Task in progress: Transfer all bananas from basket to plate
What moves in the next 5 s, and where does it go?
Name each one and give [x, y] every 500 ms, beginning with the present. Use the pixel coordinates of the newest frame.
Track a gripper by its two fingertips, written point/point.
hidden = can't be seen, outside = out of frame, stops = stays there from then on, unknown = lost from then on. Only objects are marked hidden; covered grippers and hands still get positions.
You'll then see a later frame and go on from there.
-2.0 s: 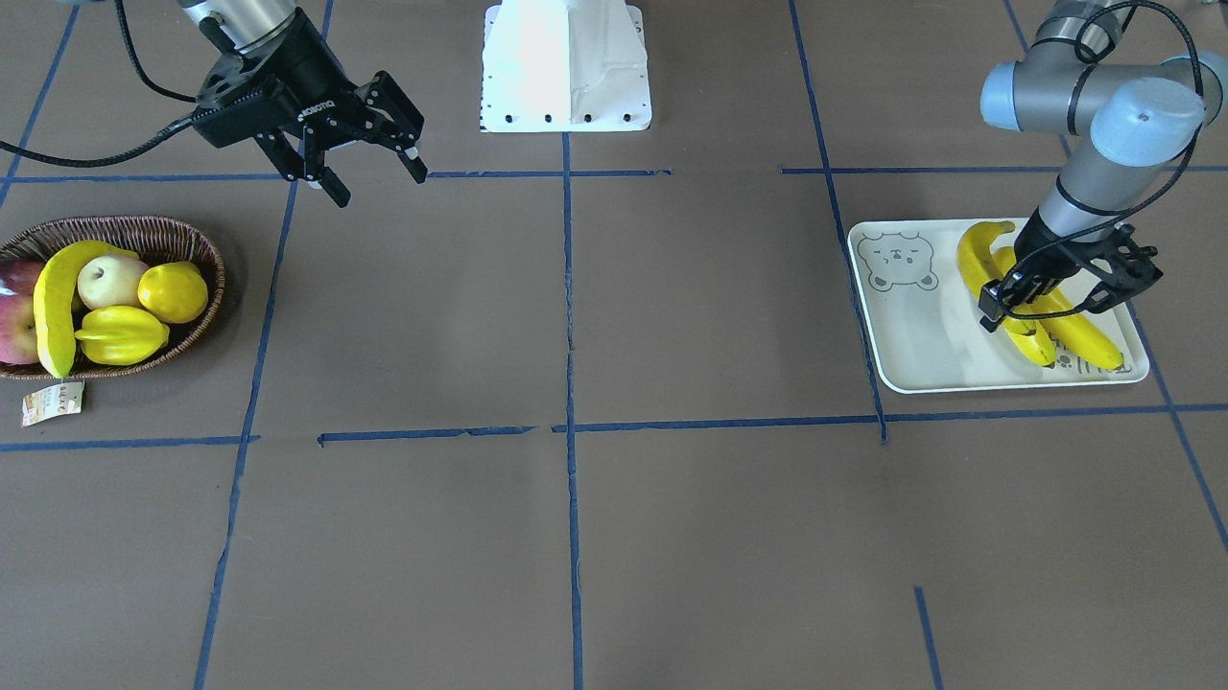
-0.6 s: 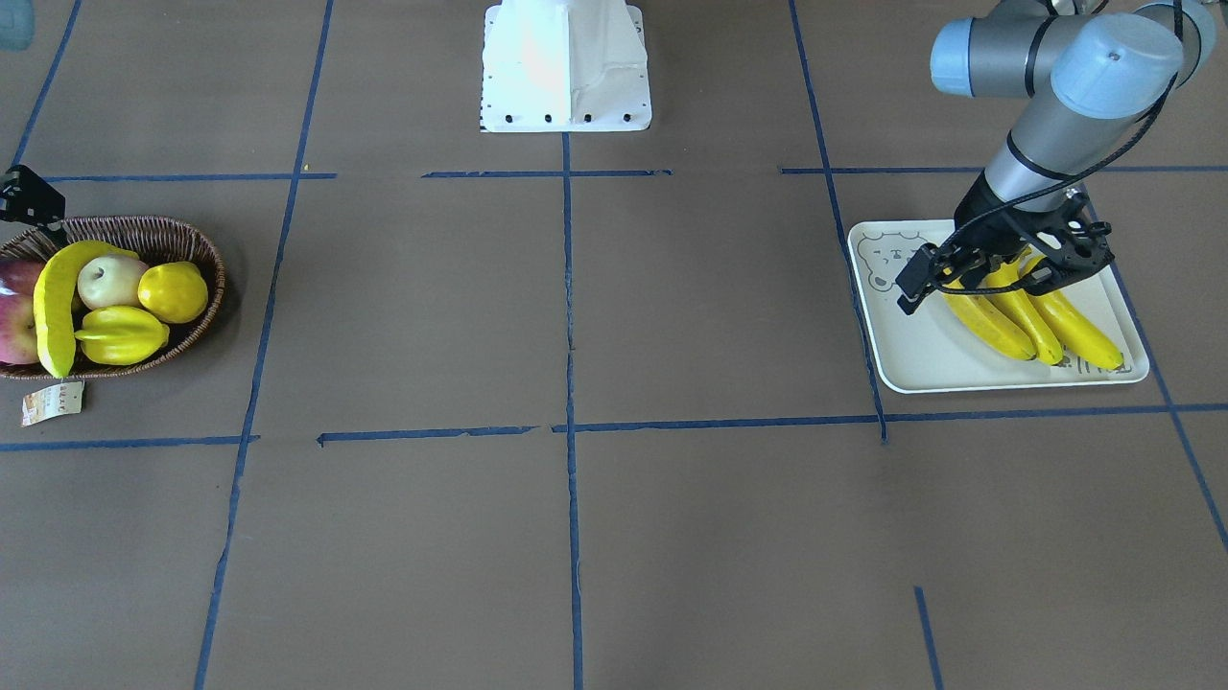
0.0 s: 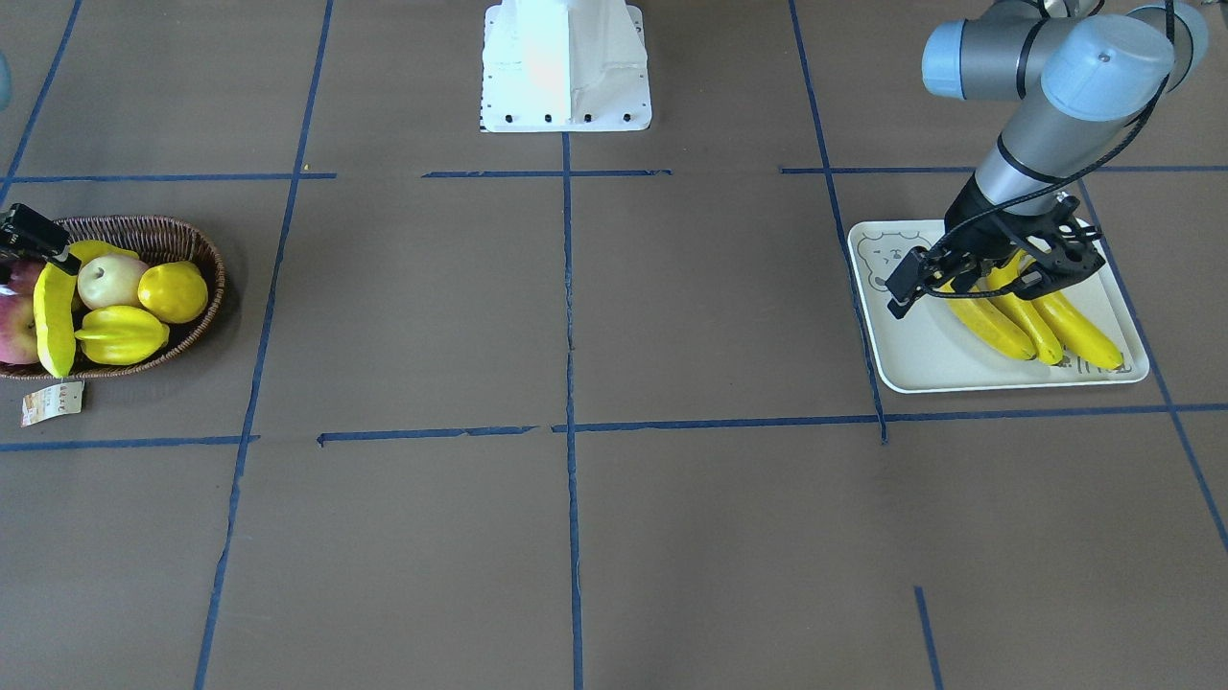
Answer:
bright yellow banana: [61, 299] [63, 299] [64, 299] [65, 299] [42, 273] [77, 254] [285, 258] [493, 262] [558, 247] [574, 228] [575, 225]
robot's left gripper: [953, 294]/[895, 313] [952, 294]/[895, 313] [953, 294]/[895, 314] [952, 296]/[895, 316] [951, 295]/[893, 314] [926, 297]/[866, 314] [781, 274]/[723, 275] [668, 250]/[609, 240] [612, 257]/[549, 248] [602, 268]/[540, 263] [594, 256]/[536, 250]
robot's right gripper: [78, 270]/[14, 278] [80, 266]/[24, 274] [85, 263]/[35, 272] [78, 271]/[56, 275] [31, 254]/[10, 259] [67, 232]/[45, 244] [322, 256]/[300, 269] [517, 231]/[492, 244] [566, 200]/[540, 212] [569, 184]/[542, 197] [567, 181]/[541, 195]

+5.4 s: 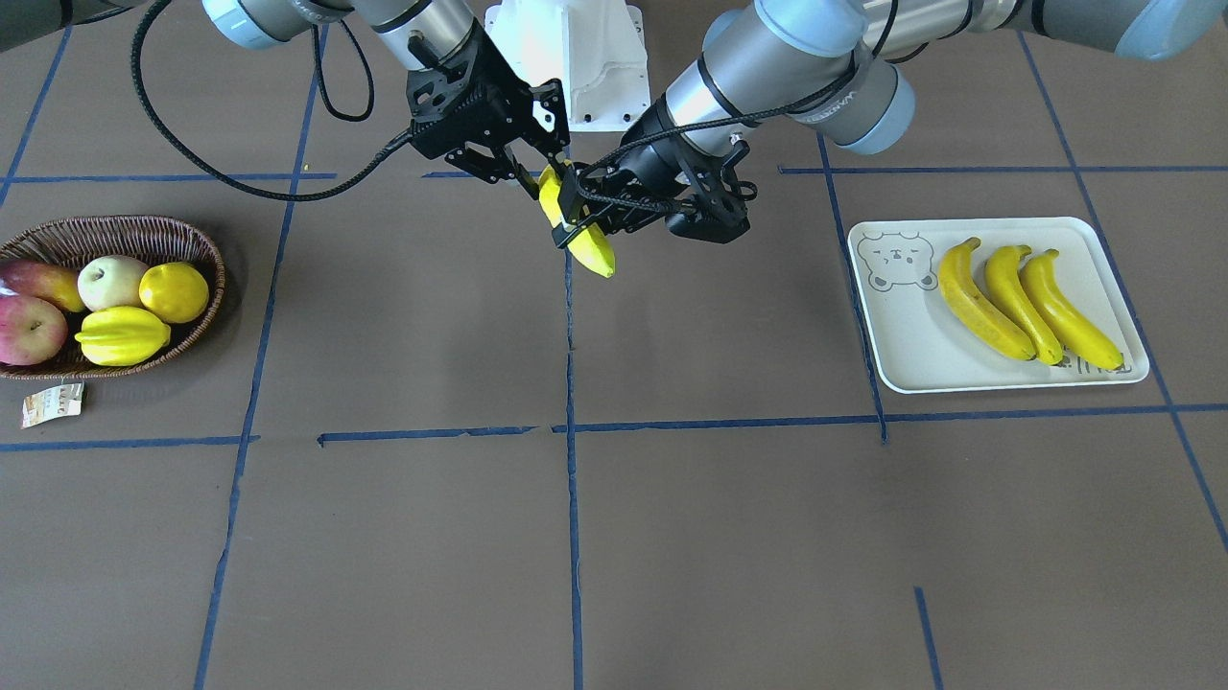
bright yellow banana: [576, 222] [605, 240] [767, 280] [907, 313] [904, 308] stops
robot's left gripper: [577, 244]/[556, 241] [604, 259]/[583, 257] [795, 329]/[775, 333] [929, 338]/[908, 344] [914, 322]/[894, 330] [944, 288]/[891, 303] [1076, 295]/[1008, 300] outside/[1185, 292] outside outside outside
robot's right gripper: [566, 180]/[539, 194] [569, 135]/[503, 172] [521, 97]/[451, 137] [498, 105]/[426, 143] [487, 115]/[416, 150] [474, 118]/[402, 153] [364, 162]/[283, 189] [45, 263]/outside outside outside outside

